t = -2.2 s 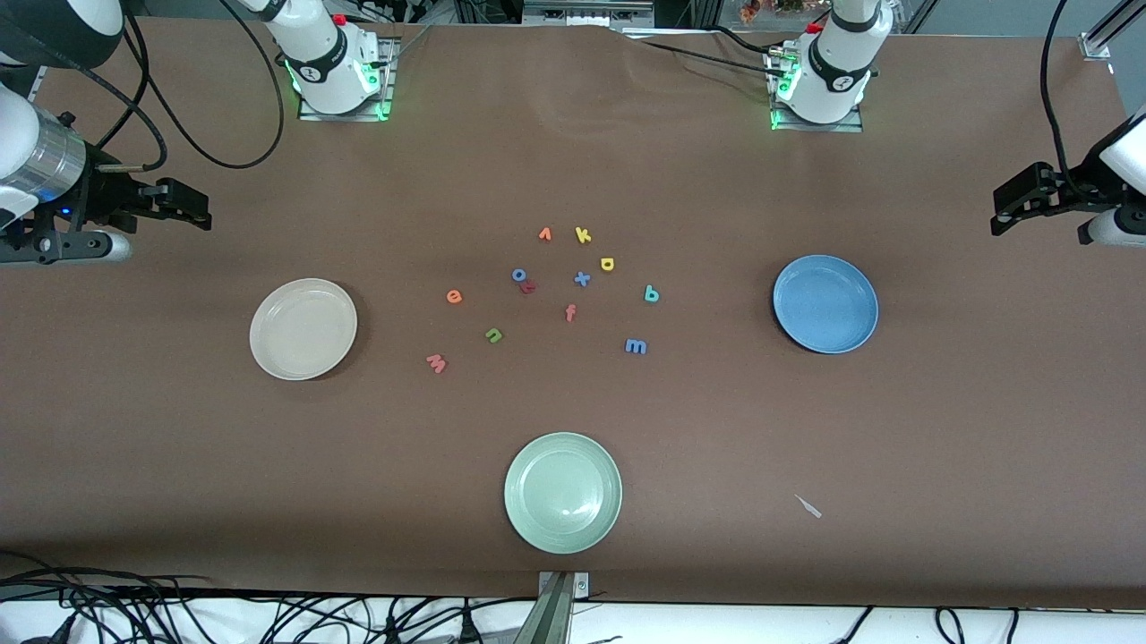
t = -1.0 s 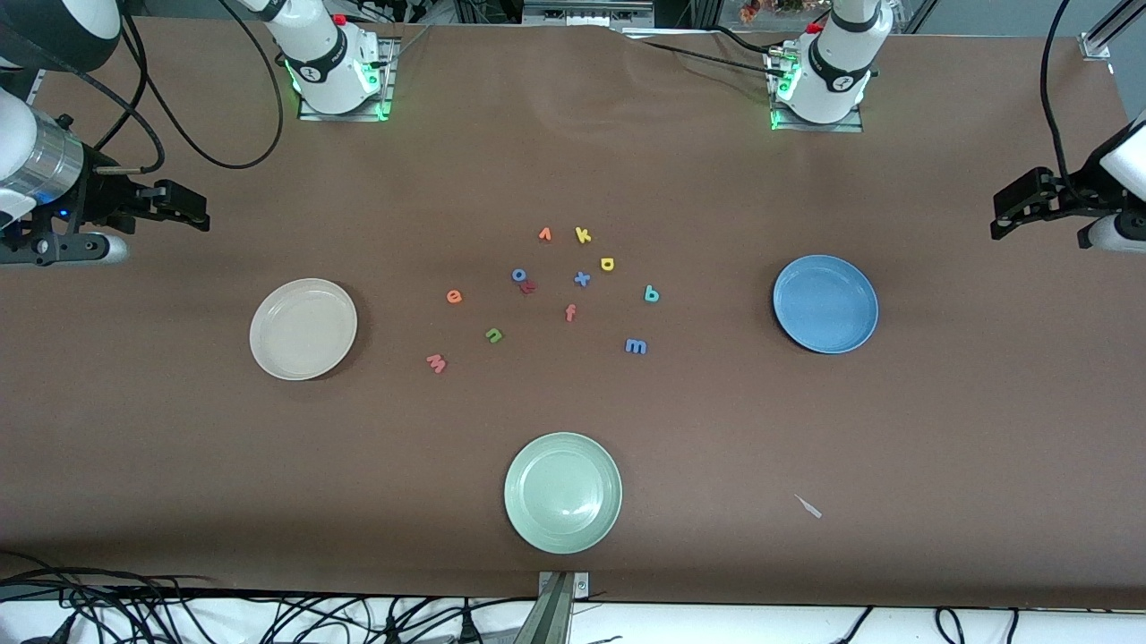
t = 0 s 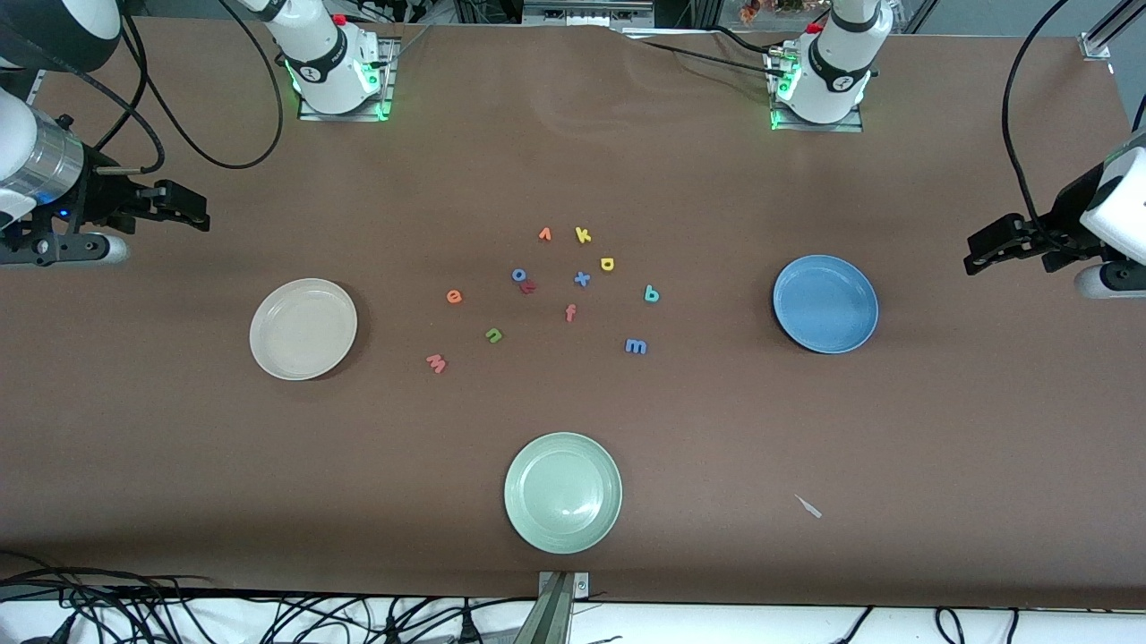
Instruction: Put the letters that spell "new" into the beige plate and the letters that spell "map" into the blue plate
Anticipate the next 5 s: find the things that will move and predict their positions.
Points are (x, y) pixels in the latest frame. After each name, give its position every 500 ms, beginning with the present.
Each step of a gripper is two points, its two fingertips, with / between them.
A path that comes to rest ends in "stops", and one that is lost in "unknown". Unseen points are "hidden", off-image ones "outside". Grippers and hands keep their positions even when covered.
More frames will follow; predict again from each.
robot's left gripper: (969, 267)/(1042, 264) (967, 266)/(1041, 264) (967, 266)/(1040, 264) (964, 266)/(1037, 264) (963, 265)/(1036, 264) (962, 265)/(1035, 264) (962, 265)/(1035, 264) (963, 265)/(1036, 264) (955, 274)/(1021, 272) stops
robot's right gripper: (138, 228)/(205, 226) (138, 228)/(205, 226) (138, 228)/(205, 226) (138, 228)/(205, 226) (138, 228)/(205, 226) (138, 228)/(205, 226) (138, 228)/(205, 226) (138, 228)/(205, 226) (142, 235)/(209, 232) (180, 262)/(245, 256) (264, 301)/(324, 290)

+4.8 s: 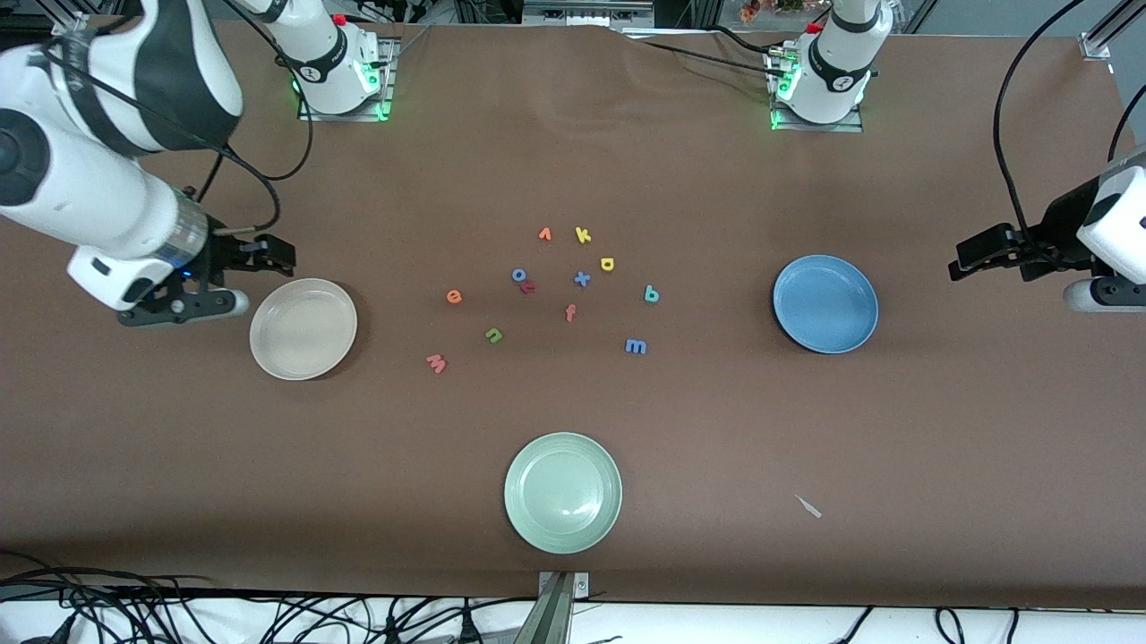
robot's left gripper: (953, 272)/(1020, 273) (953, 272)/(1020, 273) (952, 272)/(1019, 273) (954, 277)/(1020, 277) (962, 282)/(1023, 280) (947, 289)/(1005, 287) (871, 317)/(929, 319) (725, 289)/(781, 303) (653, 308)/(701, 324) (641, 315)/(675, 352) (628, 317)/(640, 361)
robot's right gripper: (224, 280)/(287, 271) (309, 321)/(366, 308) (354, 353)/(406, 338) (384, 368)/(431, 347) (397, 373)/(437, 344) (411, 372)/(447, 342) (420, 368)/(446, 345) (426, 365)/(443, 351) (429, 362)/(439, 353) (391, 348)/(403, 341) (335, 333)/(347, 328)

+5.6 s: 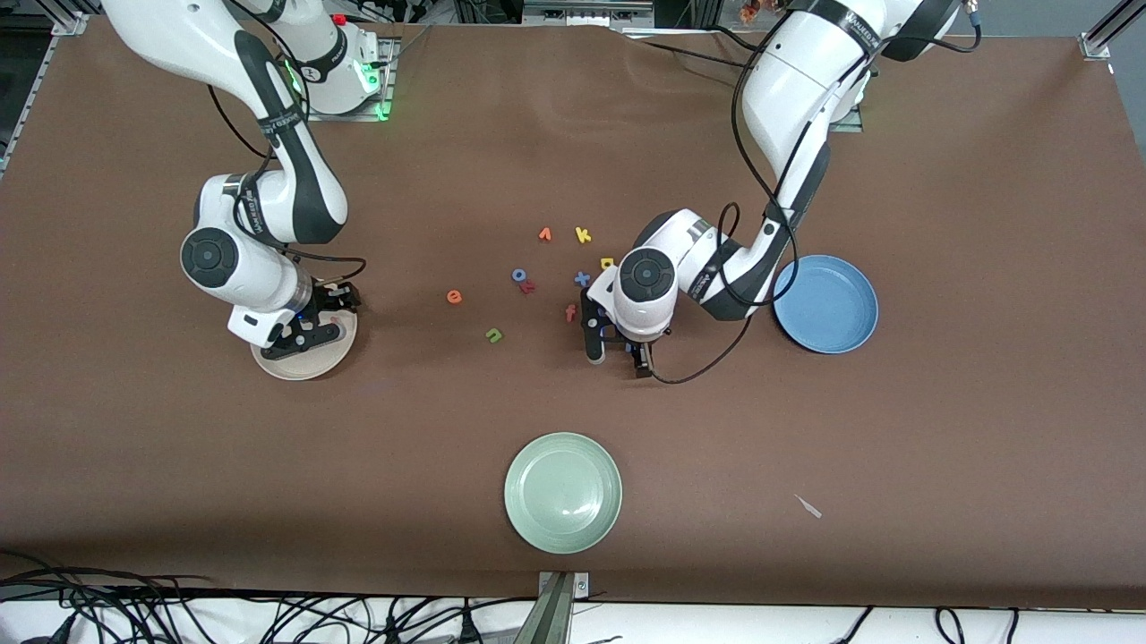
robot's left gripper: (634, 322)/(640, 365) (632, 335)/(635, 361) (642, 346)/(644, 359) (750, 344)/(755, 358) (808, 316)/(815, 329) (813, 290)/(824, 309) (783, 277)/(808, 317) (719, 274)/(757, 304) (629, 269)/(673, 281) (634, 284)/(672, 293) (644, 290)/(662, 294)
robot's right gripper: (319, 320)/(352, 310) (376, 303)/(423, 300) (427, 290)/(471, 291) (429, 293)/(469, 294) (442, 294)/(472, 295) (454, 296)/(466, 296) (457, 299)/(466, 300) (445, 299)/(477, 300) (436, 304)/(470, 306) stops

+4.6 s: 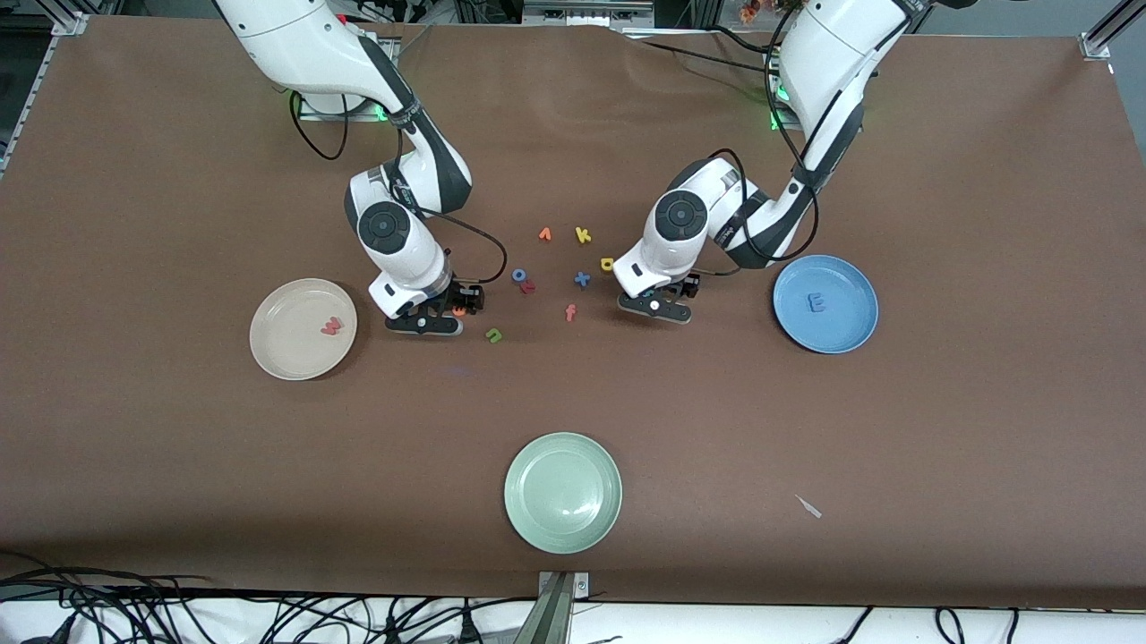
orange letter e: (458, 310) (458, 311) (458, 311) (454, 313) (449, 316) (443, 318) hidden hidden hidden hidden (310, 315)
robot's left gripper: (635, 285)/(673, 294) (646, 291)/(659, 294) (656, 295)/(669, 298) (761, 299)/(775, 305) (802, 293)/(823, 303) (742, 281)/(786, 303) (638, 261)/(683, 269) (596, 255)/(635, 259) (593, 255)/(623, 258) (610, 267)/(623, 268) (694, 271)/(708, 275)
robot's right gripper: (440, 309)/(473, 310) (443, 309)/(472, 310) (447, 310)/(469, 311) (450, 310)/(467, 311) (453, 310)/(466, 311) (447, 313)/(461, 314) (363, 321)/(377, 320) (306, 321)/(323, 319) (309, 326)/(358, 321) (386, 327)/(434, 333) (443, 322)/(483, 344)

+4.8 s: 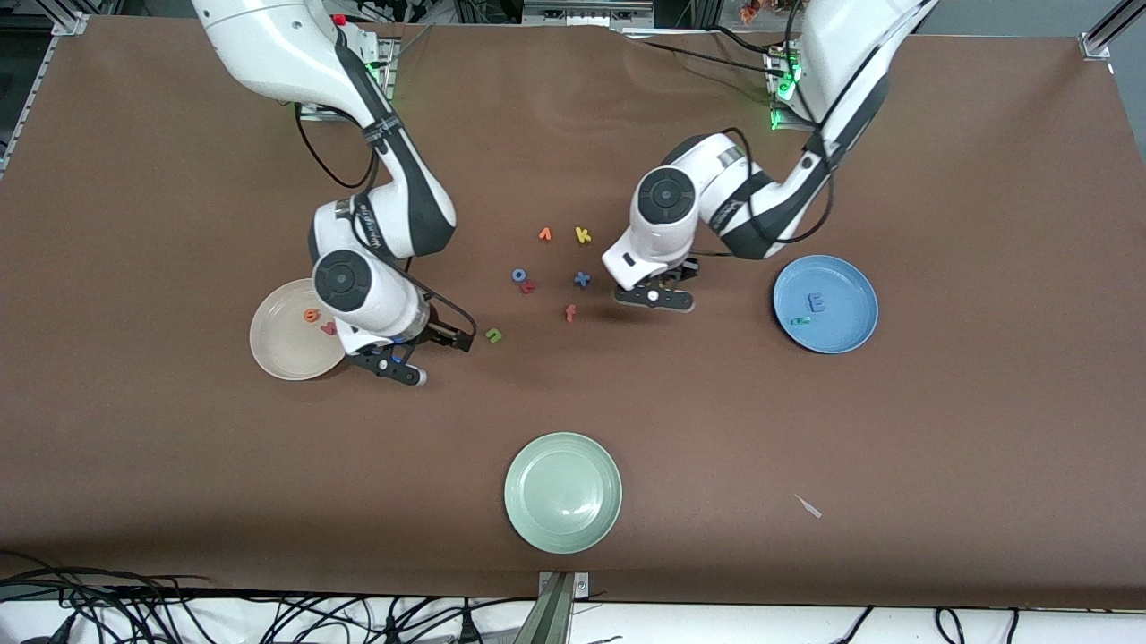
green letter n: (492, 334) hidden hidden hidden hidden hidden hidden hidden (333, 315) stops
robot's left gripper: (647, 276)/(661, 278) (765, 288)/(779, 292) (829, 278)/(842, 284) (848, 281)/(877, 297) (849, 290)/(900, 318) (901, 277)/(964, 304) (913, 258)/(985, 270) (920, 230)/(991, 236) (918, 227)/(989, 232) (915, 223)/(986, 229) (911, 220)/(983, 227)
robot's right gripper: (415, 328)/(459, 344) (463, 315)/(501, 340) (473, 320)/(509, 345) (482, 322)/(511, 344) (492, 332)/(502, 339) (478, 332)/(489, 339) (407, 320)/(419, 324) (343, 306)/(356, 308) (321, 306)/(337, 309) (300, 298)/(350, 306) (271, 280)/(328, 284)

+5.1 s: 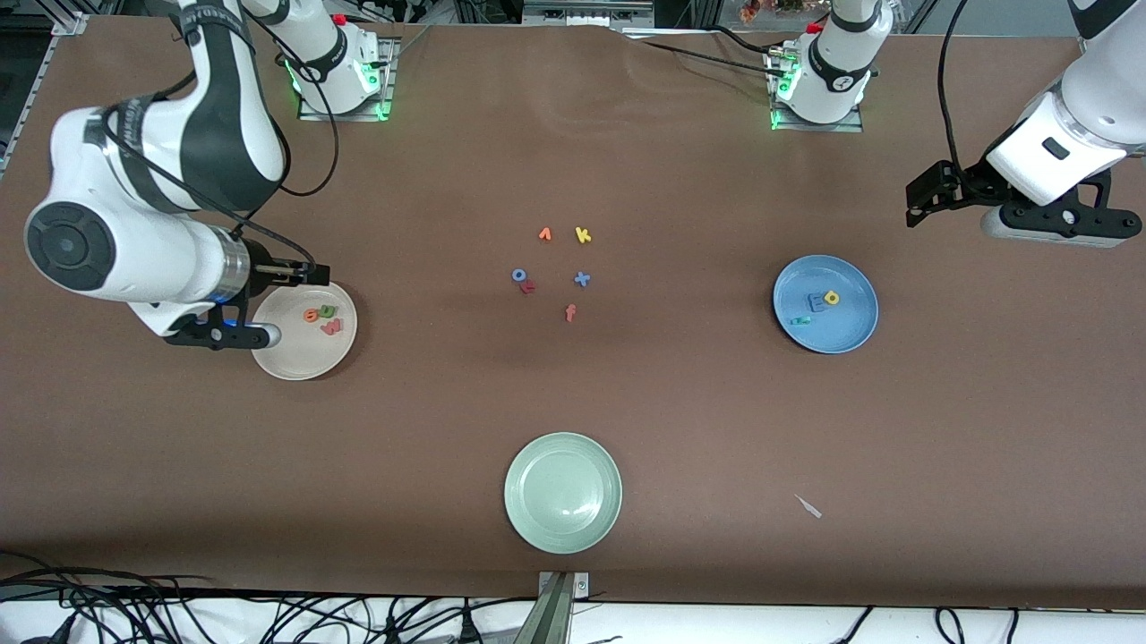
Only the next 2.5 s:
robot's right gripper: (262, 274)/(321, 277) (256, 263)/(317, 264) (238, 273)/(301, 271) (174, 247)/(238, 246) (141, 220)/(205, 222) (149, 223)/(213, 225)

